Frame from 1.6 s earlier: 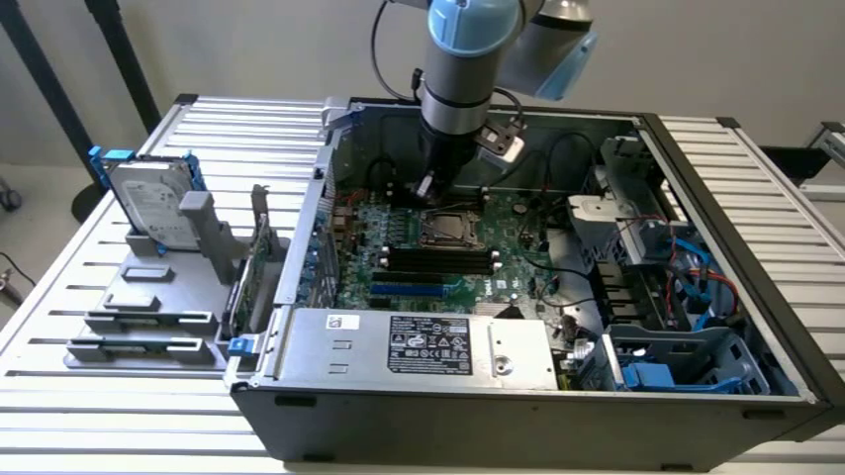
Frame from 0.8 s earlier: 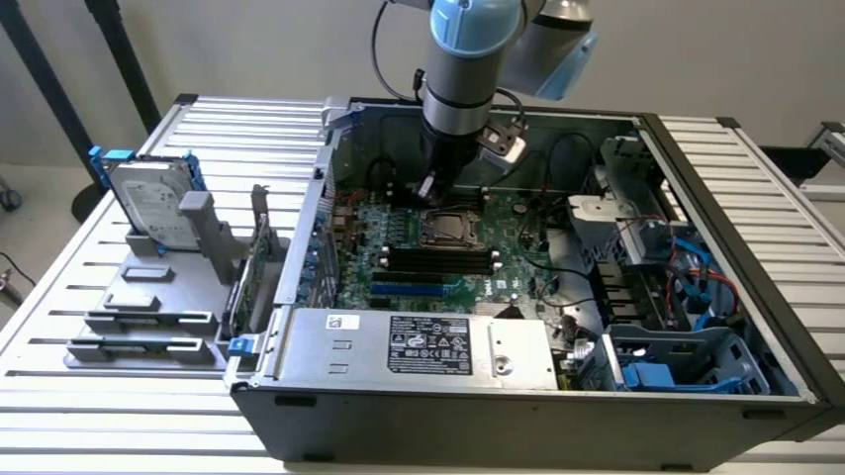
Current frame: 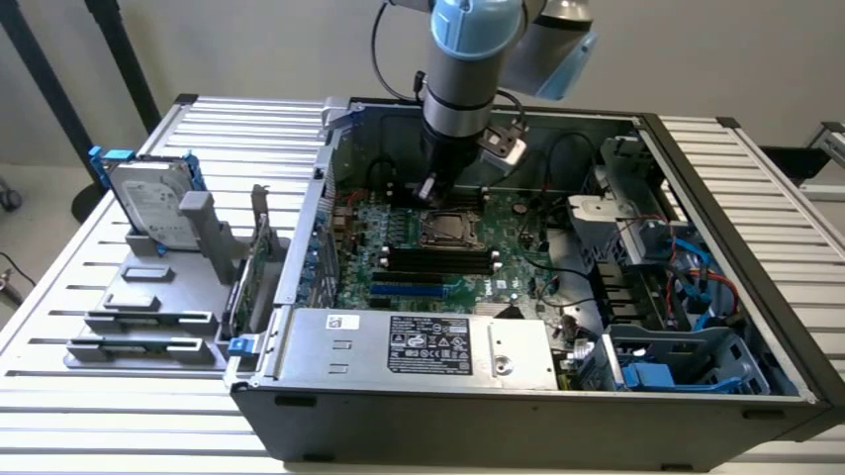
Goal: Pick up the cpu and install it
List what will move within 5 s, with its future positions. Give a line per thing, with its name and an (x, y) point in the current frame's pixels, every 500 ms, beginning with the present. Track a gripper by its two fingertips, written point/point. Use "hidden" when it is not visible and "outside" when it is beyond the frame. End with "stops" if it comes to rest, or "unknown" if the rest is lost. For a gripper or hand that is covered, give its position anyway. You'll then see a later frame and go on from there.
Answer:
gripper: (438, 206)/(438, 205) (439, 206)/(439, 206) (440, 207)/(441, 207) (442, 208)/(443, 208) (446, 209)/(446, 208) (450, 209)/(450, 209) stops

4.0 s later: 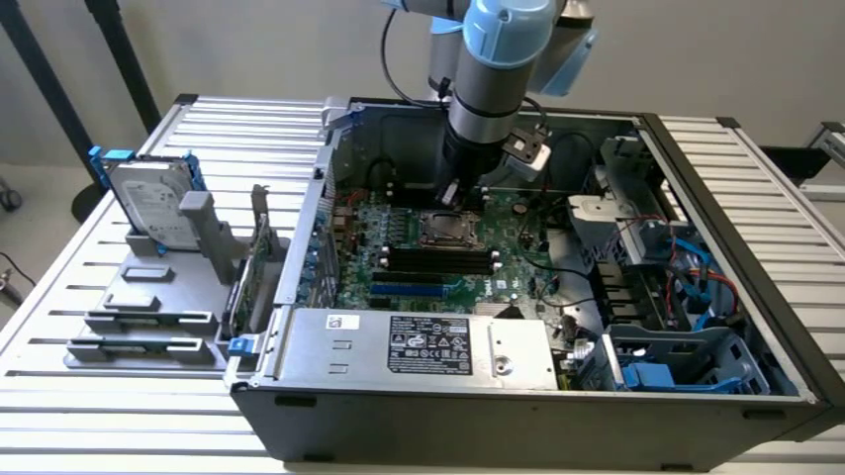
gripper: (456, 210)/(456, 209) (456, 207)/(457, 207) (453, 207)/(453, 207) (448, 209)/(448, 209) (443, 211)/(443, 211) (439, 213)/(439, 212) (436, 212)/(436, 212) (435, 209)/(435, 209) (434, 208)/(434, 208) (431, 211)/(431, 211) (429, 215)/(429, 215)

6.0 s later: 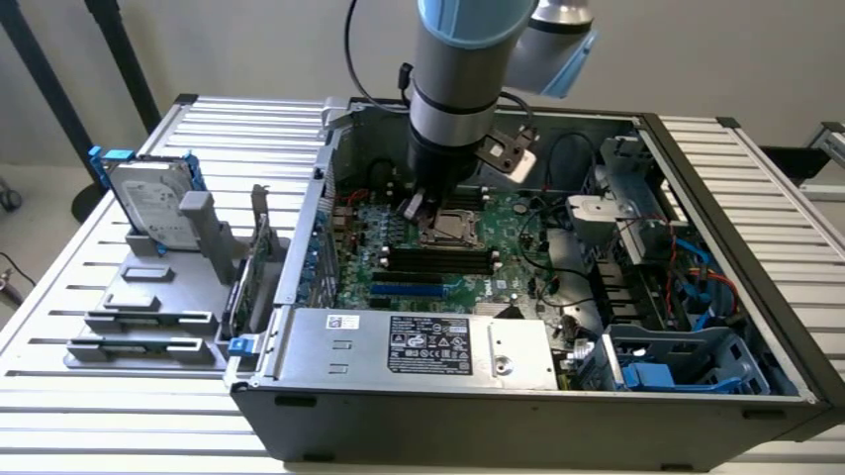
gripper: (429, 223)/(429, 223) (421, 227)/(421, 227) (414, 231)/(414, 231) (414, 232)/(414, 232) (414, 234)/(415, 233) (415, 236)/(415, 236) (415, 238)/(415, 238) stops

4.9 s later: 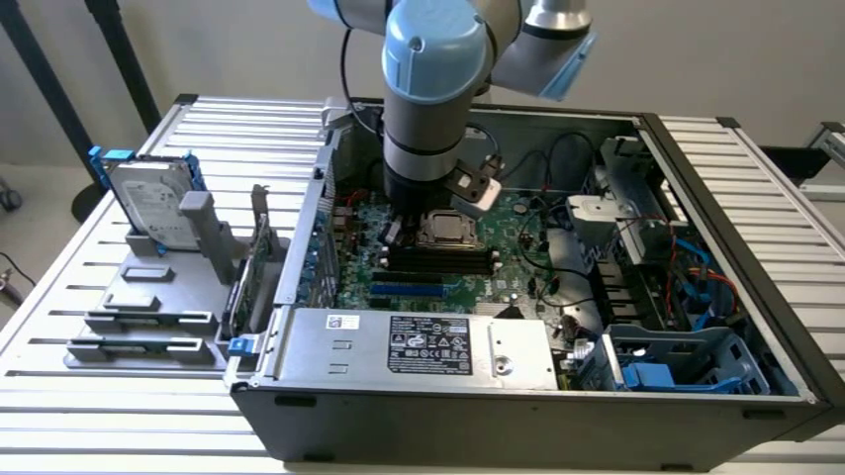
gripper: (411, 242)/(411, 241) (411, 241)/(411, 241) (411, 242)/(411, 242) (411, 242)/(411, 242) (411, 232)/(411, 231) (411, 221)/(411, 221) (410, 214)/(410, 214) stops

